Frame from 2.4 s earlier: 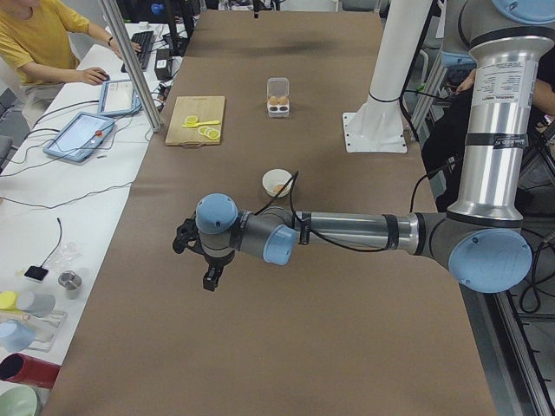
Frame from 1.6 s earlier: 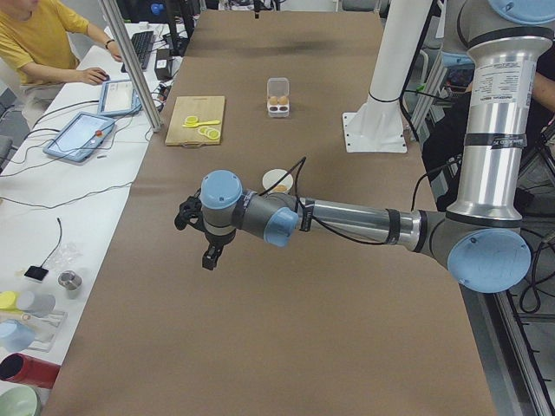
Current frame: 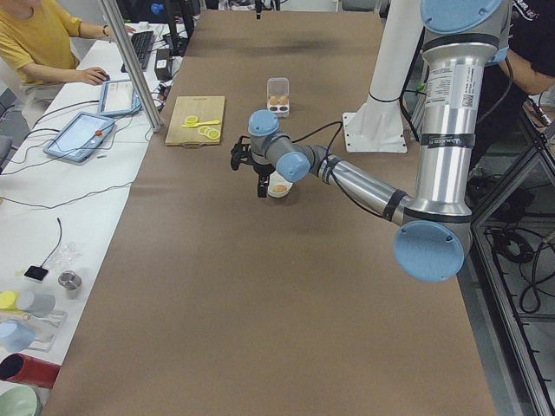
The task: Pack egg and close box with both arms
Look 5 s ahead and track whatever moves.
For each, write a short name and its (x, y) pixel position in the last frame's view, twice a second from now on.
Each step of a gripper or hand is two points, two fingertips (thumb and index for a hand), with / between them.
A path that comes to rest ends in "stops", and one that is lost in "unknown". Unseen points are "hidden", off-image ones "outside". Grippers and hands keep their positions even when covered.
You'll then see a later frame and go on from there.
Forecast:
left gripper: (260, 198)/(264, 194) (264, 191)/(268, 188) (267, 185)/(271, 182) (268, 186)/(272, 183) (269, 187)/(273, 183) (271, 188)/(275, 184) (273, 190)/(277, 185) stops

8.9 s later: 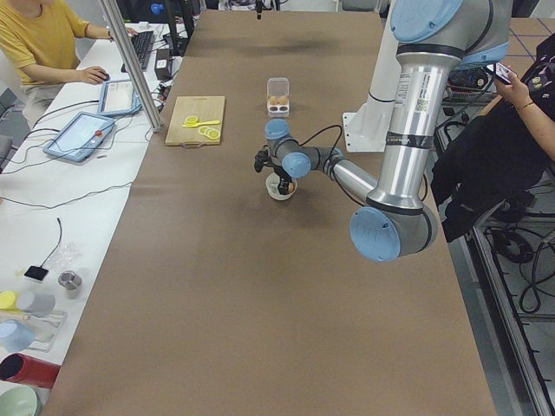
brown egg: (290, 187) (285, 179) (280, 170) (275, 161) hidden hidden hidden hidden (255, 96) (257, 91) (261, 93)
left gripper: (284, 194)/(287, 185) (279, 186)/(282, 177) (274, 178)/(278, 169) (269, 170)/(273, 161) (260, 152)/(264, 144) (250, 133)/(254, 126) (248, 121)/(252, 114) (253, 113)/(256, 106) (257, 107)/(260, 99) (259, 102)/(263, 95) (263, 103)/(266, 96)
hand of person in black: (509, 74)/(494, 75) (508, 73)/(493, 75) (507, 72)/(492, 75) (506, 71)/(491, 75) (506, 71)/(491, 75) (506, 71)/(491, 75) (506, 71)/(491, 75) (506, 71)/(491, 75) (504, 70)/(490, 74) (505, 74)/(493, 79) (531, 105)/(521, 109)

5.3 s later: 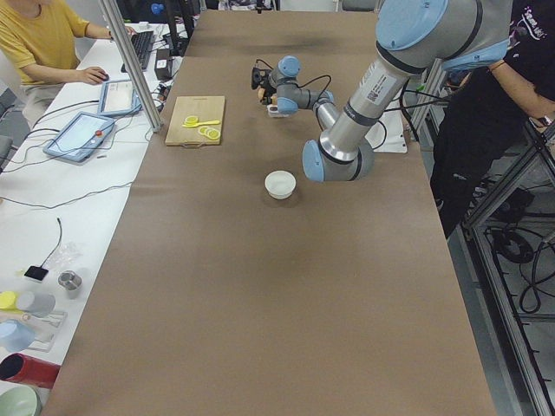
brown egg: (263, 94) (266, 95) (269, 97) (272, 98) (273, 102) (273, 104) hidden hidden hidden (273, 106) (273, 106)
left gripper: (265, 104)/(268, 96) (268, 106)/(271, 97) (271, 107)/(273, 99) (274, 108)/(276, 100) (275, 107)/(277, 100) (271, 107)/(274, 101) (263, 108)/(266, 103) (250, 124)/(253, 119) (236, 145)/(240, 140) (229, 162)/(232, 157) (228, 175)/(232, 170)
right gripper: (258, 13)/(260, 12) (258, 13)/(260, 12) (258, 13)/(260, 12) (258, 13)/(260, 12) (258, 12)/(260, 12) (258, 14)/(259, 13) (258, 17)/(259, 16) (261, 30)/(264, 30) (266, 46)/(271, 48) (270, 59)/(276, 62) (272, 69)/(279, 71)

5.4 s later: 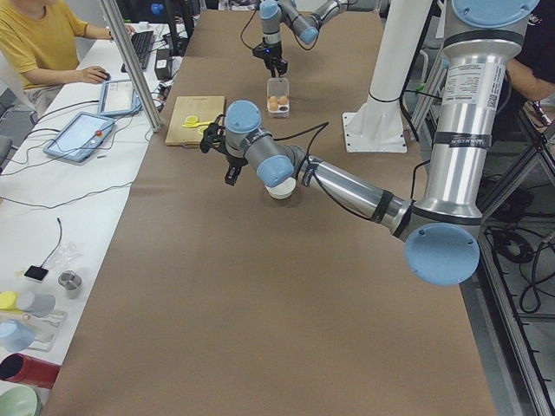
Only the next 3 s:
left gripper: (228, 185)/(232, 180) (227, 188)/(231, 184) (225, 191)/(229, 187) (223, 196)/(227, 193) (219, 217)/(224, 213) (215, 237)/(220, 233) (212, 257)/(217, 253)
right gripper: (273, 77)/(281, 78) (268, 70)/(276, 72) (262, 62)/(272, 66) (257, 55)/(267, 60) (254, 44)/(262, 47) (252, 33)/(257, 35) (249, 23)/(251, 23)

